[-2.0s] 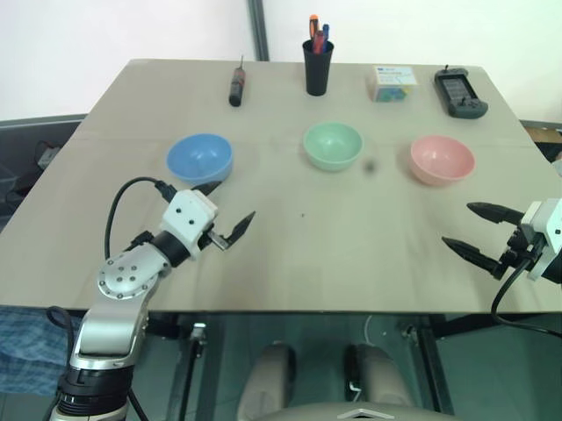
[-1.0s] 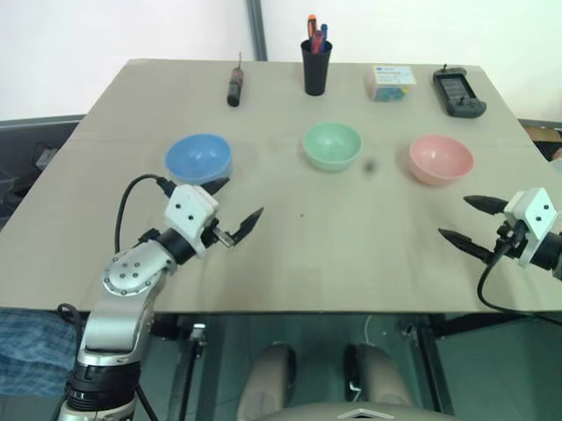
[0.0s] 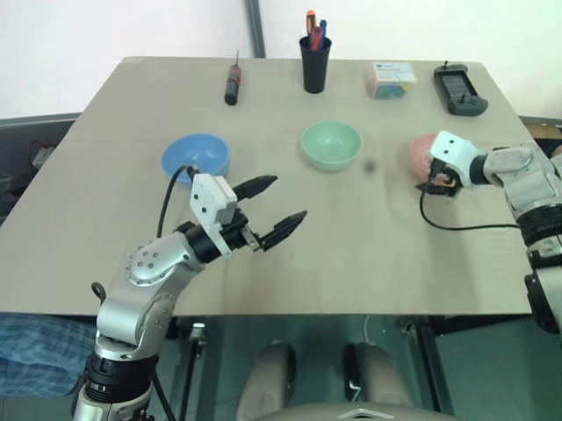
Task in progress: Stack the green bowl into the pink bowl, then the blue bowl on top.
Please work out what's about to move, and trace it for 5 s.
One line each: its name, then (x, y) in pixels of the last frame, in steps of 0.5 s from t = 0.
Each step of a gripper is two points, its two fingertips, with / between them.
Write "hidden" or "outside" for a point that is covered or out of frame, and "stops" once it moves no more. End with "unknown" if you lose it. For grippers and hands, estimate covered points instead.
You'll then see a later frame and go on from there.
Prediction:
pink bowl: (442, 160) (439, 160) (377, 184) (346, 202) (341, 209) (342, 209) (342, 210) stops
green bowl: (333, 146) (326, 146) (326, 146) (326, 146) (326, 146) (326, 146) (326, 146) (326, 146) (325, 139) (328, 112) (349, 166)
left gripper: (278, 177)/(307, 210) (279, 178)/(307, 211) (271, 180)/(299, 215) (257, 191)/(284, 225) (248, 182)/(278, 213) (220, 153)/(259, 175) (201, 144)/(244, 163) (212, 151)/(250, 169) (219, 157)/(255, 174) (222, 159)/(258, 177) (250, 162)/(280, 189)
right gripper: (433, 161)/(414, 186) (427, 176)/(419, 184) (379, 209)/(372, 222) (350, 228)/(344, 239) (337, 201)/(342, 242) (339, 144)/(336, 184) (330, 144)/(329, 172) (327, 152)/(327, 177) (326, 157)/(325, 165) (330, 140)/(328, 149) (361, 193)/(361, 202)

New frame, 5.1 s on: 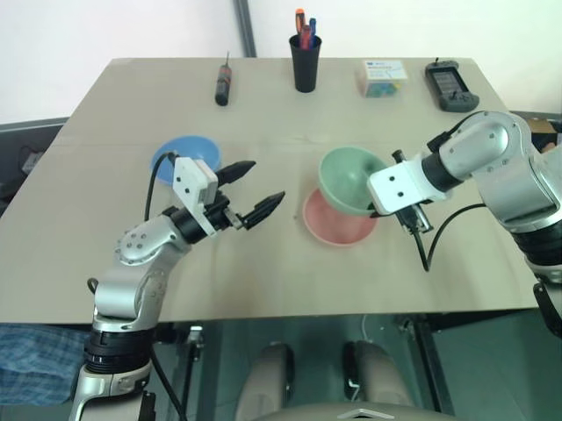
green bowl: (354, 181) (346, 195) (350, 208) stops
blue bowl: (190, 161) (191, 161) (195, 159) (195, 159) (197, 159) (214, 151) (249, 138) (303, 133) (332, 179) (338, 196) (341, 201)
left gripper: (256, 162)/(285, 191) (263, 161)/(289, 192) (252, 154)/(281, 183) (217, 153)/(251, 177) (202, 165)/(235, 195) (227, 168)/(245, 182) (262, 163)/(270, 170) (309, 167)/(314, 174) (326, 212)/(328, 222) (330, 228)/(328, 239) (322, 222)/(320, 239)
right gripper: (368, 207)/(369, 217) (359, 200)/(361, 218) (382, 142)/(375, 184) (434, 123)/(422, 165) (441, 129)/(427, 171) (446, 134)/(431, 177) (459, 142)/(445, 184) (486, 148)/(470, 188) (491, 146)/(473, 187) (491, 145)/(473, 186) (491, 151)/(474, 191)

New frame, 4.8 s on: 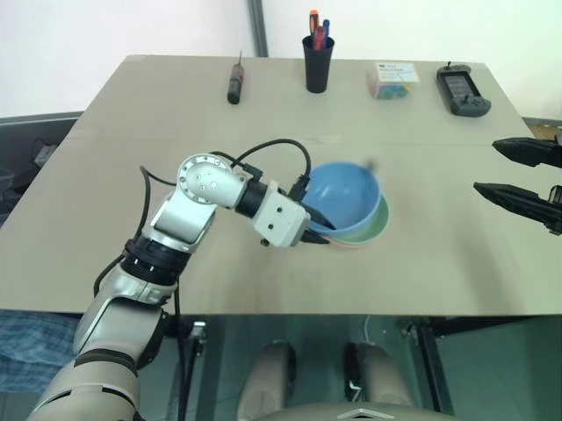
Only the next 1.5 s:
blue bowl: (339, 200) (344, 203) (349, 205) (352, 207)
left gripper: (335, 229)/(330, 242) (301, 212)/(306, 234) (267, 196)/(282, 227) (244, 186)/(266, 222)
right gripper: (492, 144)/(473, 184) (491, 162)/(474, 200) (490, 180)/(475, 217) (486, 196)/(474, 232)

